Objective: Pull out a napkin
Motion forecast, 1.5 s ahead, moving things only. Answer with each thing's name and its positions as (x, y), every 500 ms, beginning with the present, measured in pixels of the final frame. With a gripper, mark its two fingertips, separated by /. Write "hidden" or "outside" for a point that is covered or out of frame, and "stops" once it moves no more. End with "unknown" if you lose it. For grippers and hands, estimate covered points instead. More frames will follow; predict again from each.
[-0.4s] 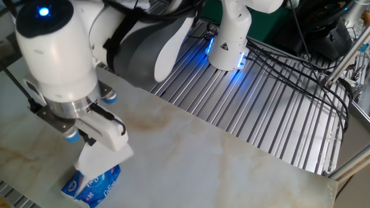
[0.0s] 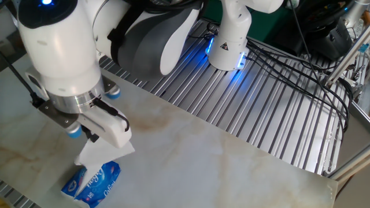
white paper napkin: (103, 153) (108, 150) (114, 145) (122, 142)
gripper: (93, 139)/(93, 139) (100, 136)/(100, 136) (109, 131)/(109, 131) (117, 129)/(117, 129)

